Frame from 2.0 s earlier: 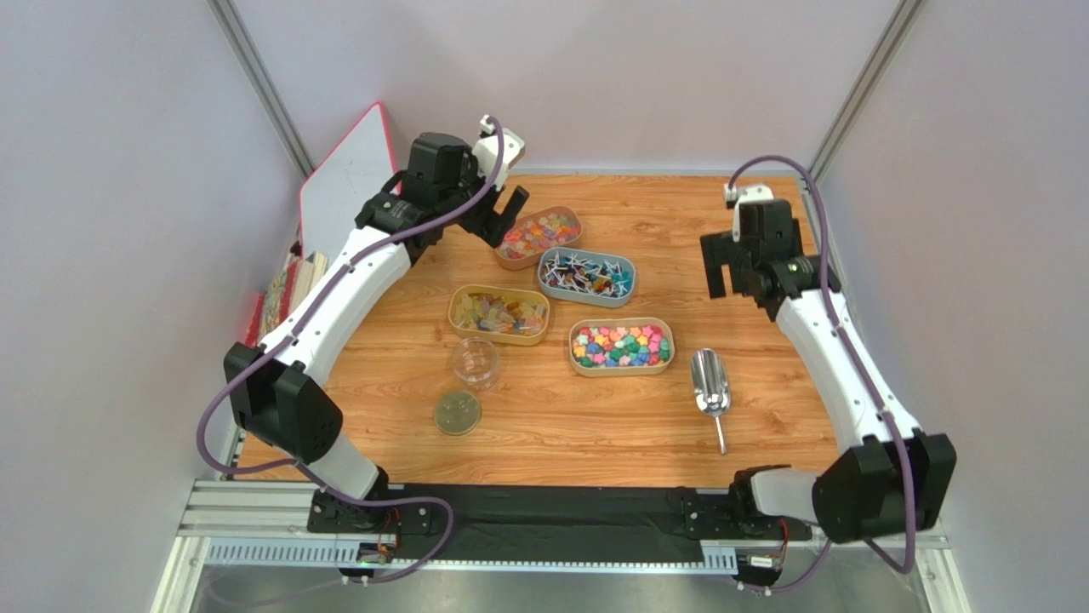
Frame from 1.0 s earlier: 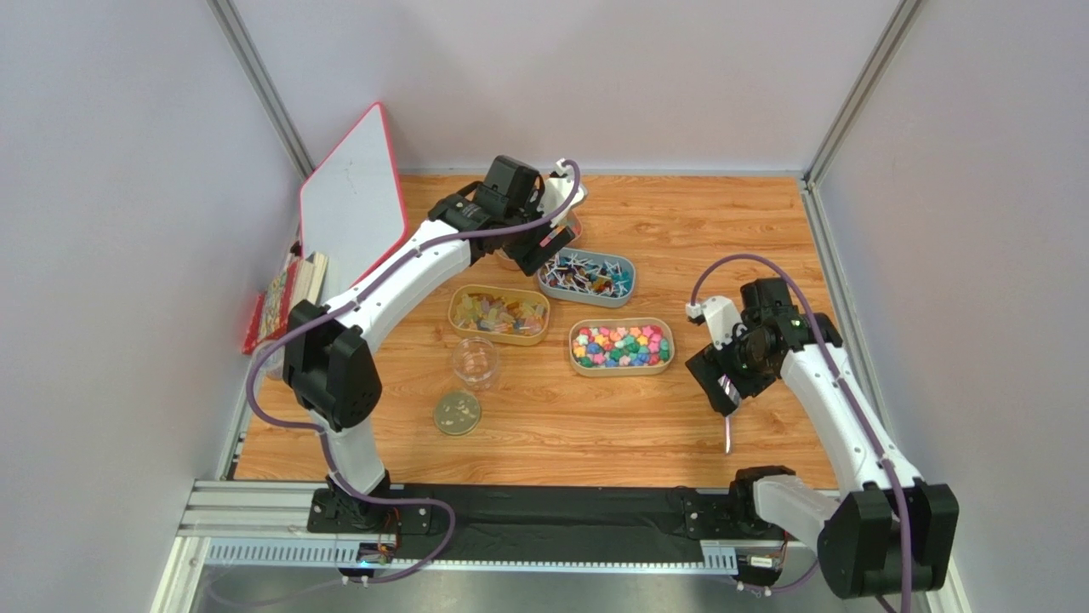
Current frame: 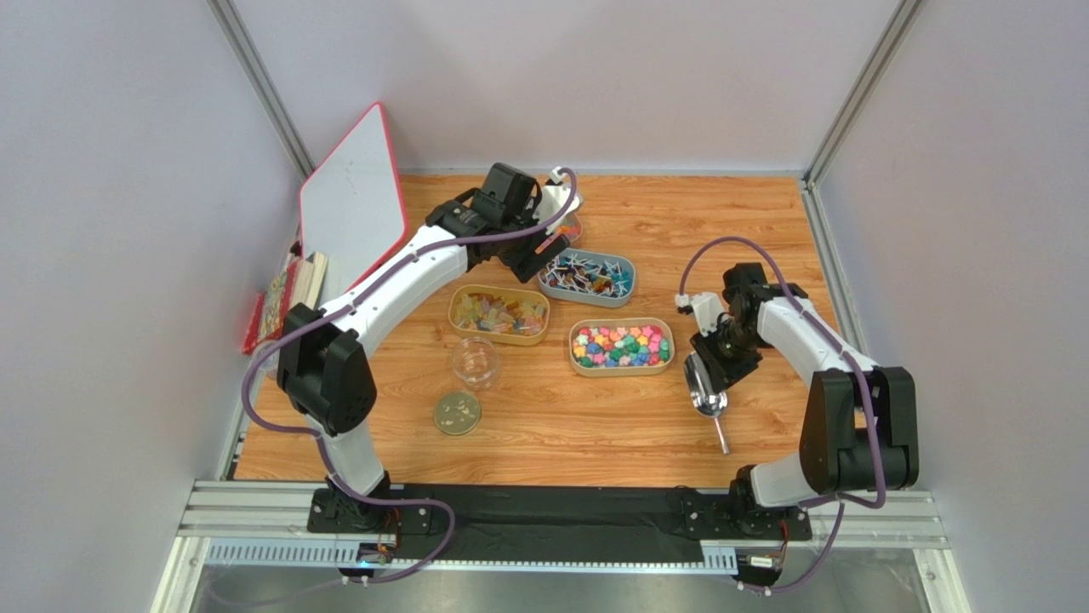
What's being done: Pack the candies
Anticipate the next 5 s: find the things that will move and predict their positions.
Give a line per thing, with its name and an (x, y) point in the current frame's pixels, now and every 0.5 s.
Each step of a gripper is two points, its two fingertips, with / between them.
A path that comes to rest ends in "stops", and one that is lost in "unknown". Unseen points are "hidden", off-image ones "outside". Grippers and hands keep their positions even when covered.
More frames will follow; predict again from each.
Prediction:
metal scoop: (706, 390) (713, 358) (698, 301) (664, 296) (641, 293) (640, 291) (638, 290) (635, 293) (609, 289) (590, 274) (589, 274)
robot's left gripper: (512, 235)/(538, 267) (522, 249)/(549, 279) (583, 263)/(600, 272) (595, 258)/(611, 266) (599, 262)/(614, 270) (607, 262)/(616, 266) (612, 262)/(617, 264) (614, 270)/(614, 270) (576, 266)/(576, 266) (566, 251)/(566, 251) (565, 253)/(565, 253)
robot's right gripper: (716, 390)/(723, 386) (726, 351)/(726, 350) (706, 292)/(707, 292) (670, 283)/(670, 283) (646, 279)/(646, 279) (643, 278)/(643, 277) (641, 276)/(641, 276) (636, 283)/(644, 270) (672, 290)/(708, 244) (643, 283)/(670, 246) (631, 293)/(652, 255)

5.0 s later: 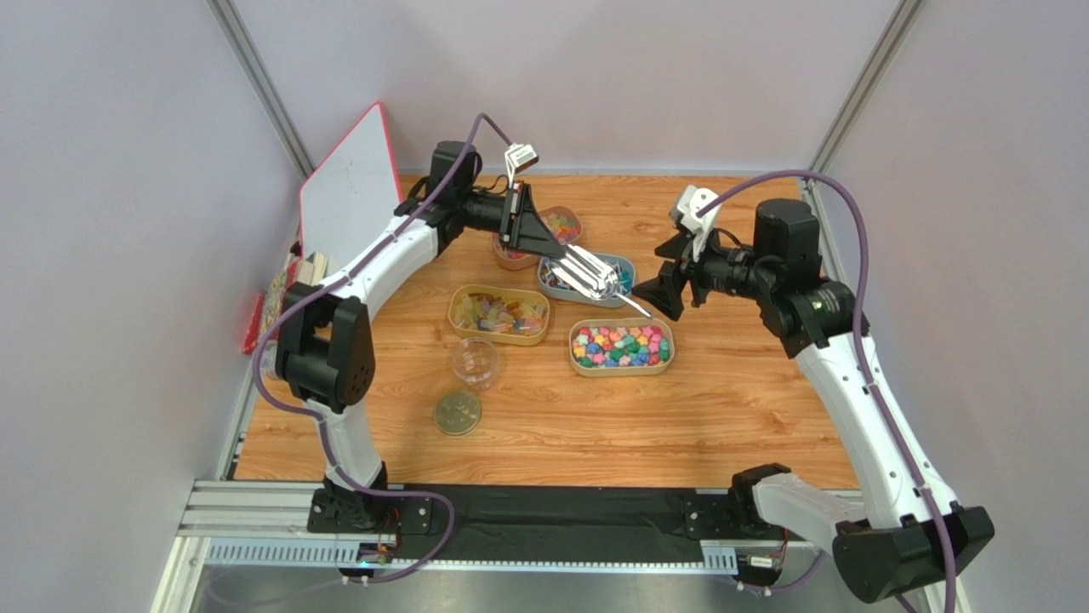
metal scoop: (589, 274) (589, 271) (589, 271) (595, 270) (635, 269) (668, 297) (678, 310) (669, 331) (666, 334) (655, 336) (642, 338)
robot's left gripper: (565, 253)/(565, 253) (566, 250)/(566, 250) (566, 250)/(566, 250) (566, 252)/(566, 252) (528, 223)/(542, 232) (541, 318)/(541, 318) (551, 335)/(551, 335) (556, 348)/(556, 348) (563, 363)/(563, 363) (572, 368)/(572, 368) (573, 367)/(573, 367)
robot's right gripper: (632, 290)/(654, 253) (622, 313)/(639, 280) (622, 299)/(634, 279) (628, 292)/(629, 291) (679, 282)/(680, 281) (707, 289)/(707, 287) (712, 293)/(711, 291) (699, 311)/(699, 309) (700, 317)/(699, 316) (689, 318)/(689, 317) (674, 323)/(674, 322)

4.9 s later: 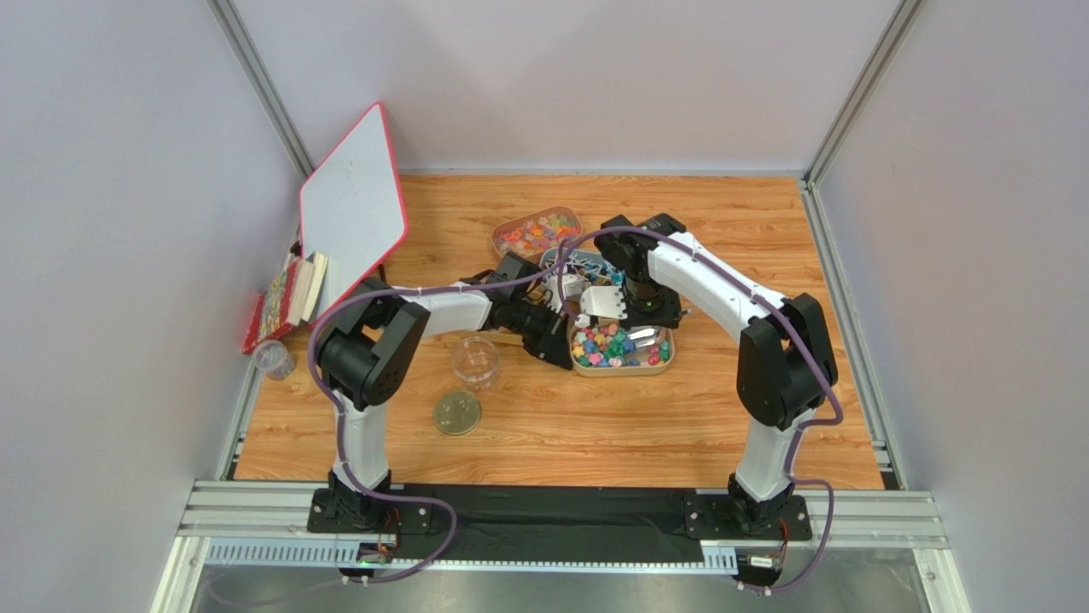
metal scoop: (643, 337) (631, 342) (626, 347) (624, 350) (622, 352) (620, 355) (619, 357) (611, 332) (602, 323) (609, 330) (628, 345)
clear round jar: (476, 361) (476, 361) (476, 361) (476, 361) (476, 361) (476, 361) (476, 361) (476, 361) (476, 362) (496, 368) (529, 384)
robot's left gripper: (573, 367)/(573, 367) (573, 369)/(573, 369) (573, 369)/(573, 369) (570, 351)/(574, 355) (550, 345)/(556, 351) (541, 332)/(546, 339) (528, 321)/(535, 331) (476, 312)/(477, 314) (464, 351)/(464, 351) (505, 368)/(505, 368) (553, 392)/(553, 392)
robot's right gripper: (674, 323)/(674, 322) (673, 340)/(673, 339) (665, 359)/(665, 358) (665, 365)/(665, 364) (663, 367)/(663, 366) (660, 371)/(661, 370) (660, 379)/(660, 378) (654, 362)/(655, 360) (639, 335)/(640, 334) (648, 339)/(649, 337) (674, 363)/(674, 361)

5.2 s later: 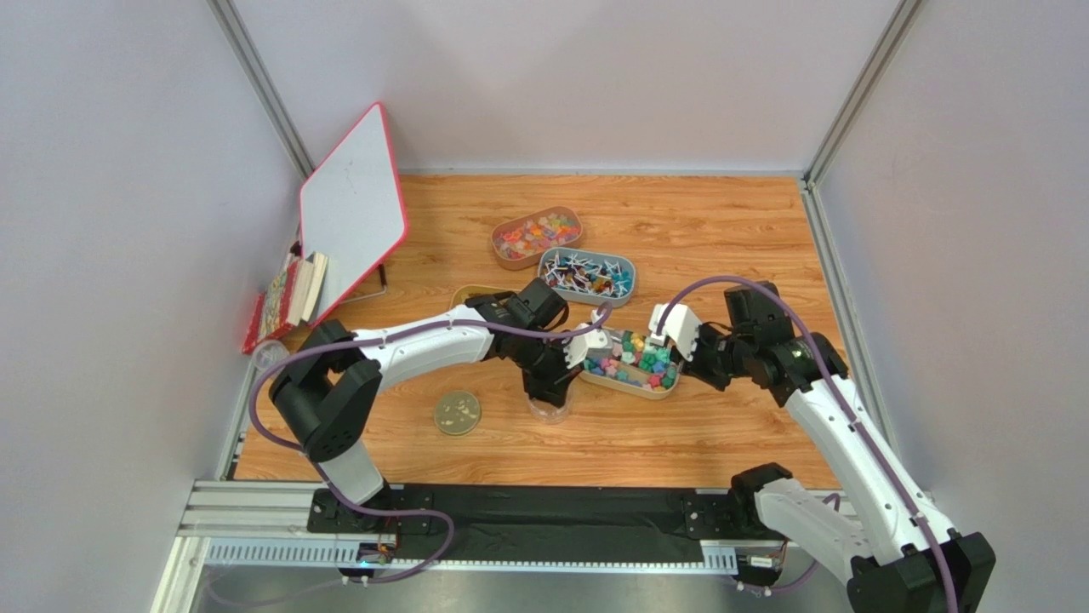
metal scoop: (640, 352) (632, 361) (614, 363) (599, 374) (584, 381) (576, 374) (577, 347) (587, 325) (572, 305) (563, 302) (565, 297)
robot's left gripper: (563, 405)/(563, 405) (515, 336)/(525, 366) (452, 326)/(481, 365) (437, 337)/(467, 375) (427, 331)/(461, 367) (425, 329)/(461, 363) (456, 292)/(493, 322) (516, 289)/(531, 295) (524, 285)/(538, 289) (530, 288)/(539, 289) (540, 282)/(540, 282)
robot's right gripper: (682, 368)/(683, 366) (683, 360)/(683, 359) (659, 367)/(658, 366) (641, 360)/(640, 358) (630, 358)/(629, 357) (629, 352)/(628, 351) (639, 327)/(639, 325) (643, 326)/(643, 324) (625, 307)/(625, 305) (614, 307)/(614, 305) (609, 304)/(610, 301)

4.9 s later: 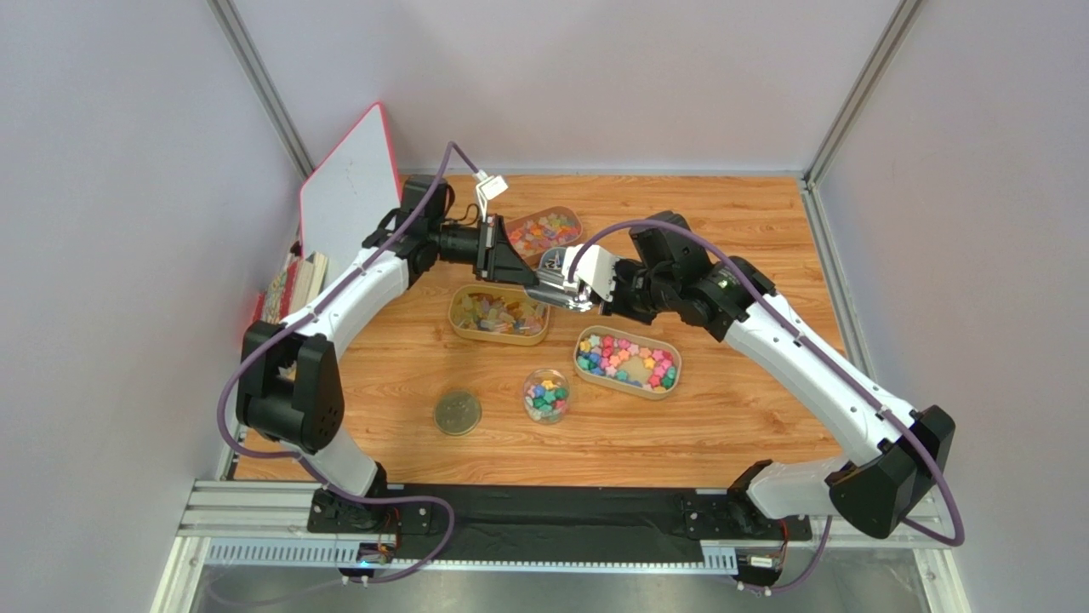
metal scoop: (563, 295) (572, 306) (572, 310) (575, 308) (616, 271) (636, 233) (641, 246) (635, 264) (610, 270) (586, 273) (576, 273)
robot's left gripper: (540, 281)/(540, 281) (543, 295)/(543, 295) (545, 300)/(545, 300) (546, 301)/(546, 301) (524, 288)/(534, 294) (489, 297)/(501, 308) (486, 301)/(498, 312) (486, 306)/(498, 317) stops
robot's right gripper: (609, 303)/(610, 301) (627, 338)/(642, 287) (613, 336)/(619, 308) (617, 325)/(617, 320) (655, 284)/(656, 279) (663, 230)/(664, 226) (663, 241)/(663, 237) (666, 255)/(666, 251) (652, 259)/(652, 256) (638, 271)/(638, 268) (624, 279)/(625, 276)

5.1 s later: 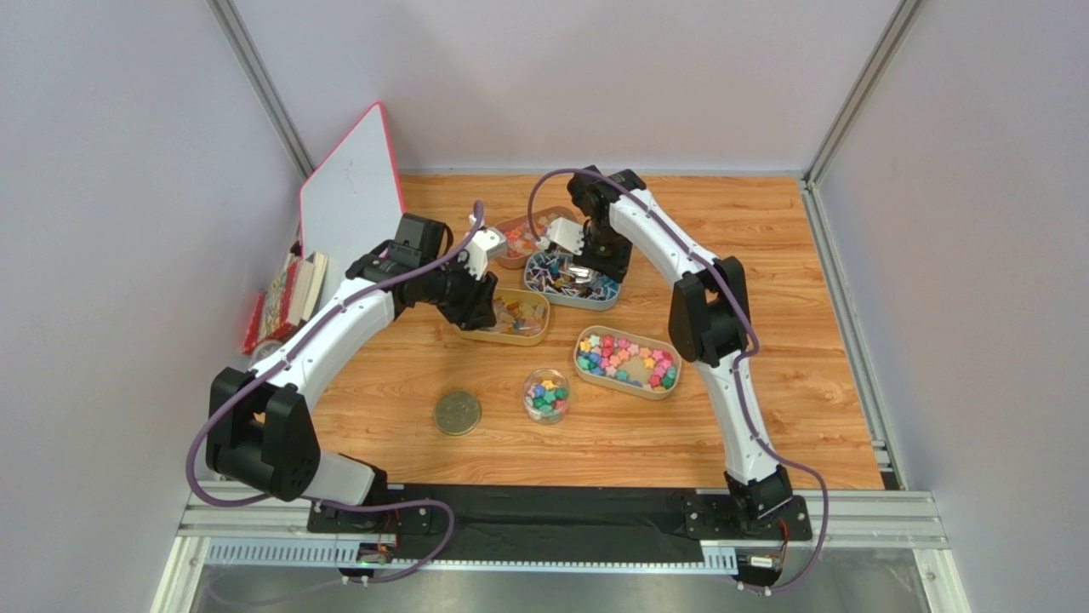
metal scoop: (575, 272) (573, 280) (573, 287) (576, 286) (581, 284) (595, 276) (599, 342) (589, 371) (586, 379) (579, 375) (580, 370)
robot's left gripper: (484, 311)/(496, 323) (484, 311)/(495, 323) (482, 310)/(494, 323) (474, 298)/(486, 310) (470, 301)/(482, 312) (470, 292)/(482, 303) (448, 275)/(479, 306) (435, 309)/(466, 342) (432, 311)/(464, 345) (447, 324)/(470, 355) (475, 327)/(485, 359)
robot's right gripper: (622, 279)/(622, 276) (616, 300)/(617, 297) (621, 311)/(622, 308) (624, 302)/(626, 299) (628, 301)/(629, 298) (633, 292)/(634, 289) (653, 353)/(653, 348) (643, 380)/(642, 376) (642, 370)/(641, 366) (634, 352)/(632, 348) (644, 349)/(643, 344)

